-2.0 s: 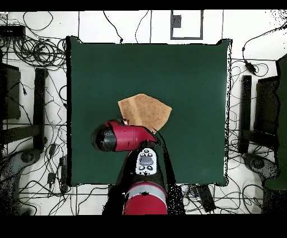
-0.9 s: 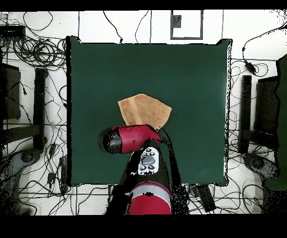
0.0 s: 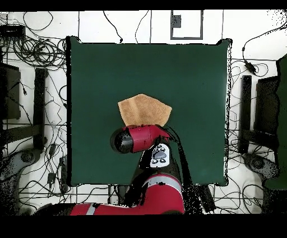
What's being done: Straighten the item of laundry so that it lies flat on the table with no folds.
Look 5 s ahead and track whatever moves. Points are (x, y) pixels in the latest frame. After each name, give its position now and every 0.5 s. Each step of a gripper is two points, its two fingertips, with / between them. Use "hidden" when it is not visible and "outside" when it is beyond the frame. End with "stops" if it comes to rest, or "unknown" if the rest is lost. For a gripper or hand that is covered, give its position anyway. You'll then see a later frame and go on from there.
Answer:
tan towel: (143, 115) (143, 115) (143, 115) (143, 115) (143, 116) (142, 117) (141, 119) (139, 123) (135, 129) (133, 132) (133, 132)
gripper: (138, 130)/(146, 128) (140, 129)/(144, 128) (142, 128)/(142, 128) (142, 129)/(142, 129) (142, 130)/(142, 130) (139, 130)/(139, 130) (138, 130)/(138, 130) (135, 132)/(135, 132) (132, 139)/(132, 139) (132, 141)/(132, 141) (134, 138)/(134, 138)

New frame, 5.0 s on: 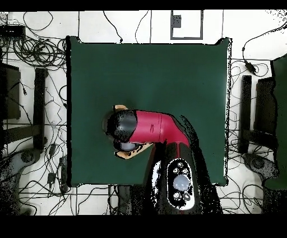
tan towel: (133, 132) (137, 131) (146, 130) (156, 122) (160, 113) (162, 103) (161, 95) (163, 90) (164, 90) (161, 89) (151, 89)
gripper: (135, 138)/(135, 138) (141, 136)/(141, 136) (150, 133)/(150, 133) (160, 126)/(160, 126) (163, 114)/(163, 114) (164, 102)/(164, 102) (165, 90)/(165, 90) (166, 86)/(166, 86) (166, 81)/(166, 81) (155, 78)/(155, 78) (137, 81)/(137, 81)

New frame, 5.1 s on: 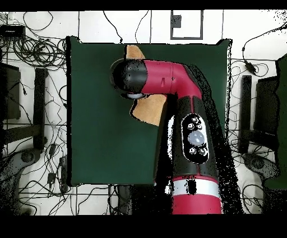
tan towel: (148, 89) (140, 85) (139, 85) (138, 87) (137, 94) (131, 105) (128, 115) (128, 116) (129, 114) stops
gripper: (140, 80)/(140, 80) (131, 81)/(131, 81) (130, 83)/(130, 83) (131, 87)/(131, 87) (127, 98)/(127, 98) (122, 117)/(122, 117) (115, 129)/(115, 129) (117, 127)/(117, 127) (119, 121)/(124, 122) (121, 123)/(130, 124) (125, 122)/(134, 124)

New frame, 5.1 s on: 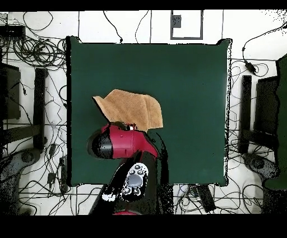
gripper: (127, 121)/(136, 123) (134, 119)/(143, 121) (139, 118)/(148, 120) (155, 110)/(164, 112) (155, 113)/(164, 114) (157, 117)/(165, 117) (155, 118)/(163, 118) (155, 117)/(163, 117) (156, 116)/(164, 117) (158, 113)/(167, 114) (160, 111)/(168, 112)

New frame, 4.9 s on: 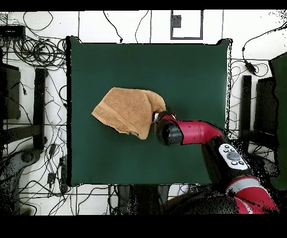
tan towel: (130, 111) (130, 111) (130, 111) (130, 111) (130, 111) (131, 112) (134, 116) (139, 118) (136, 120) (135, 122) (136, 124)
gripper: (160, 111)/(168, 112) (160, 110)/(168, 111) (161, 111)/(169, 111) (165, 111)/(165, 111) (165, 111)/(165, 111) (166, 113)/(166, 113) (174, 123)/(174, 123) (178, 127)/(178, 127) (170, 129)/(170, 129) (166, 133)/(166, 133) (165, 134)/(165, 134)

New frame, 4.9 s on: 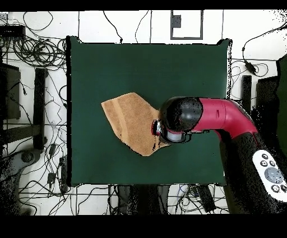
tan towel: (136, 124) (137, 125) (141, 126) (147, 123) (153, 121) (158, 118) (162, 114) (161, 114) (160, 115) (161, 116) (164, 119)
gripper: (165, 134)/(165, 134) (166, 134)/(166, 134) (168, 134)/(168, 134) (169, 128)/(169, 128) (173, 124)/(173, 124) (181, 118)/(182, 118) (193, 115)/(193, 115) (188, 120)/(188, 120) (180, 125)/(180, 125) (184, 131)/(184, 131) (196, 137)/(197, 137)

